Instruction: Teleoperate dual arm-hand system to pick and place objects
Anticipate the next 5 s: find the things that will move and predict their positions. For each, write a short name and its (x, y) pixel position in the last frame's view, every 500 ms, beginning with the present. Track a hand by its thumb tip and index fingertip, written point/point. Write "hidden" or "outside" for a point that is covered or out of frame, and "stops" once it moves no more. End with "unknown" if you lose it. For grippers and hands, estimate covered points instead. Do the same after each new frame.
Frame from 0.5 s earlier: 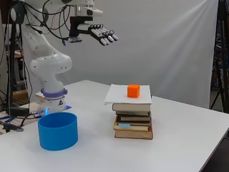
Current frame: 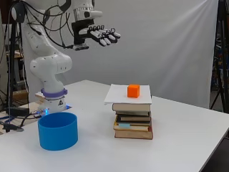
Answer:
orange cube: (133, 91) (133, 91) (133, 91) (133, 91) (136, 75) (107, 62) (57, 89) (67, 101) (59, 123) hidden hidden
five-fingered robot hand: (116, 41)/(120, 37) (127, 62)/(133, 59) (138, 83)/(146, 81) (136, 89)/(143, 88) (134, 72)/(143, 71) (106, 57)/(113, 58) (57, 83)/(59, 86) (67, 96)/(70, 100) (73, 95)/(67, 106) (77, 82)/(68, 91) (88, 54)/(87, 52)

